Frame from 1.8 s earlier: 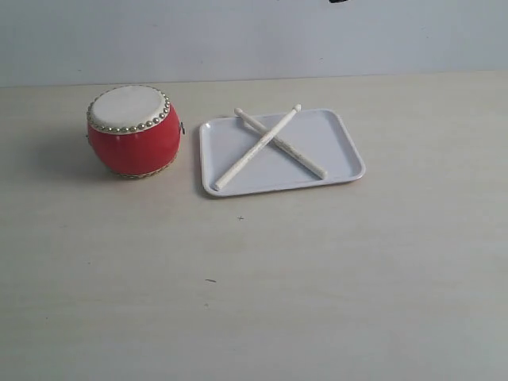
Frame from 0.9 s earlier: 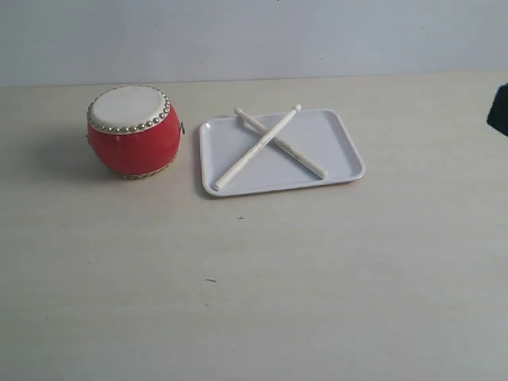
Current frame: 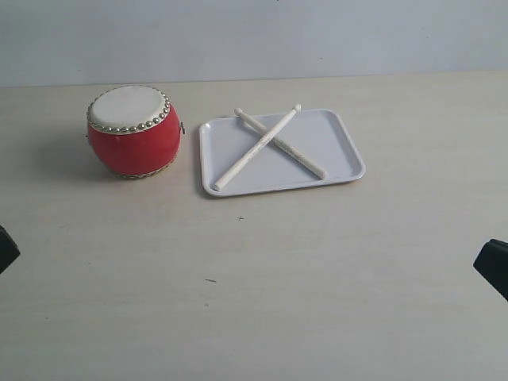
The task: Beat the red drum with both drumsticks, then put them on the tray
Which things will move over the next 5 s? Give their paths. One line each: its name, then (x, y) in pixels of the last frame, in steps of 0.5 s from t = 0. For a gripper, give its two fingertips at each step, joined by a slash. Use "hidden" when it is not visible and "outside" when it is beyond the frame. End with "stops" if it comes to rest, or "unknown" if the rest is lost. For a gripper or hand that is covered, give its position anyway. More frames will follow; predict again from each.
robot's left gripper: (16, 246)/(16, 247) (31, 283)/(32, 284) (32, 285)/(32, 286) (32, 286)/(32, 286) (35, 297)/(36, 297) (24, 290)/(25, 291) outside outside outside outside outside
robot's right gripper: (483, 255)/(483, 255) (470, 276)/(470, 276) stops

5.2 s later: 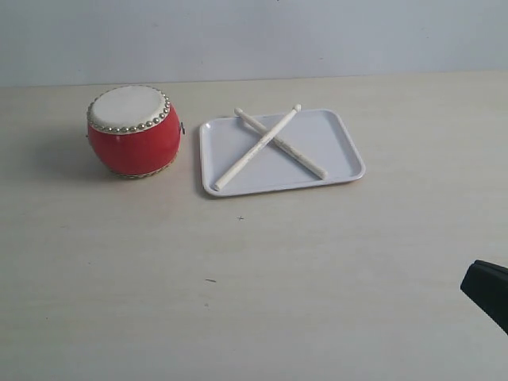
robot's right gripper: (469, 278)/(469, 278) (469, 278)/(469, 278) (469, 278)/(469, 278) (473, 273)/(473, 273) outside (506, 257)/(506, 256) outside outside outside stops

